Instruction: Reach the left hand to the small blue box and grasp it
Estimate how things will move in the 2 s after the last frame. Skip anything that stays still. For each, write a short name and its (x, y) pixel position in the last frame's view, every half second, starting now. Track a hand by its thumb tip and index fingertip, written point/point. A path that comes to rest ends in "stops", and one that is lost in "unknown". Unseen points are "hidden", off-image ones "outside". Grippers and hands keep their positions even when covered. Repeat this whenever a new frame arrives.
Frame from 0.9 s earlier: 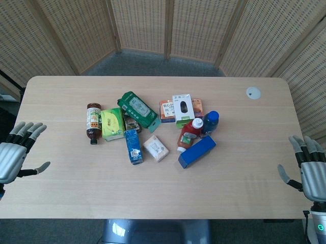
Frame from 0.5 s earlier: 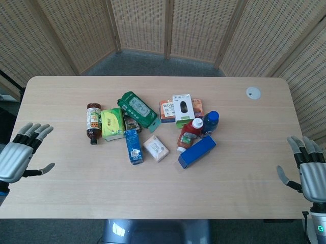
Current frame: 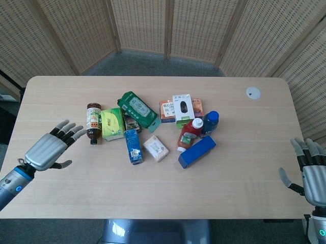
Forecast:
small blue box: (133, 147) (133, 147) (133, 147) (133, 148) (128, 142)
left robot hand: (71, 161)/(86, 131) (101, 157)/(123, 134) (118, 156)/(139, 137) (126, 157)/(144, 142) (120, 150)/(135, 136)
right robot hand: (280, 168)/(292, 139) (291, 171)/(305, 142) (302, 174)/(318, 146) (305, 175)/(322, 147) (299, 173)/(313, 145)

